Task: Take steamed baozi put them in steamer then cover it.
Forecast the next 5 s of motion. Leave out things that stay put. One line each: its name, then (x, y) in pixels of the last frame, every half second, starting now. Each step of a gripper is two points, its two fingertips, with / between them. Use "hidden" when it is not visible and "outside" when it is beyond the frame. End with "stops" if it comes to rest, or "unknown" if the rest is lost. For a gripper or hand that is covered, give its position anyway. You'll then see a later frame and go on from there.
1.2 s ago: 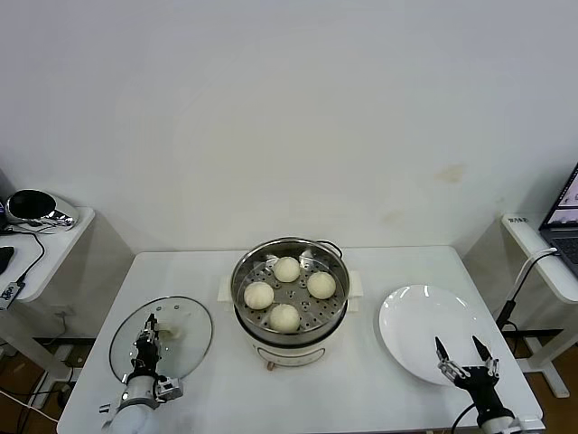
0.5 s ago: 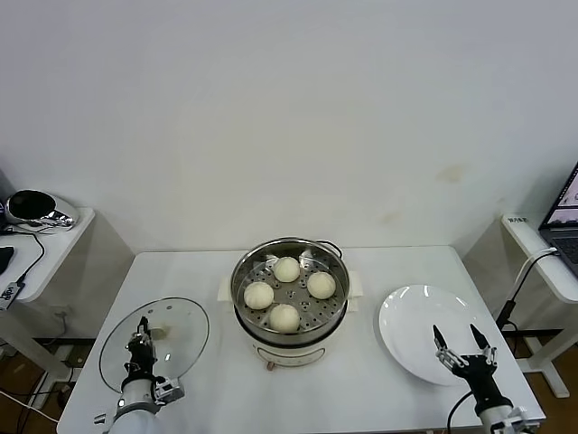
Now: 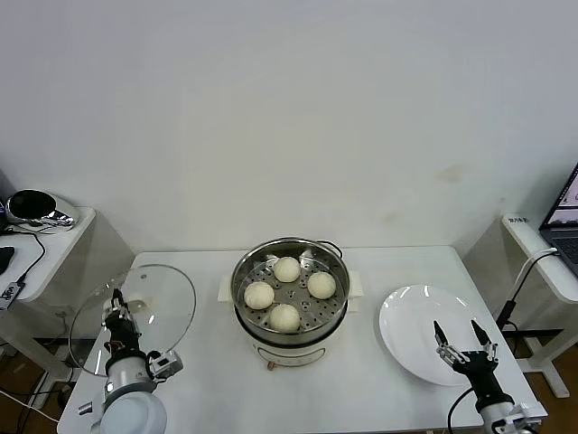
glass lid with cream handle: (132, 320) (154, 295) (215, 276) (276, 271) (297, 274) (290, 278) (289, 284) stops
robot's left gripper: (118, 271)/(120, 273) (133, 243)/(135, 245) (196, 226)/(197, 228) (273, 219)/(274, 221) (296, 221)/(297, 224) (286, 227)/(287, 229) (286, 233)/(287, 236) (287, 235)/(287, 237) (288, 238)/(289, 241) (292, 234)/(295, 253) (274, 233)/(282, 261)
robot's right gripper: (476, 308)/(440, 307) (478, 309)/(441, 308) (480, 313)/(443, 312) (476, 315)/(439, 314) (472, 316)/(436, 315) (470, 316)/(434, 315) (469, 317)/(432, 316) stops

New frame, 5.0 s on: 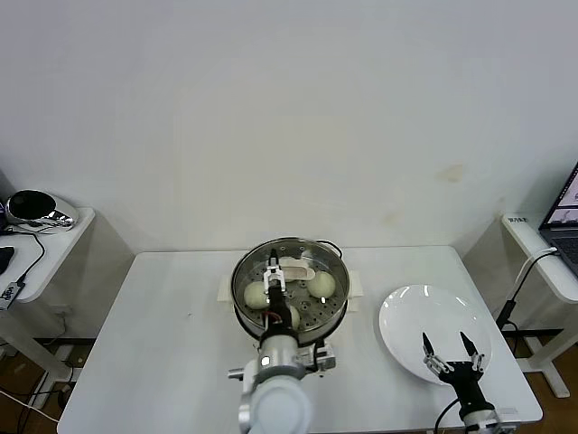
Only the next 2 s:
robot's left gripper: (274, 233)/(282, 261) (199, 224)/(226, 251) (162, 270)/(204, 286) (162, 325)/(205, 333) (159, 341)/(204, 346)
robot's right gripper: (466, 320)/(429, 319) (453, 324)/(417, 324) (440, 333)/(403, 334) (440, 342)/(401, 344) (435, 347)/(396, 353)

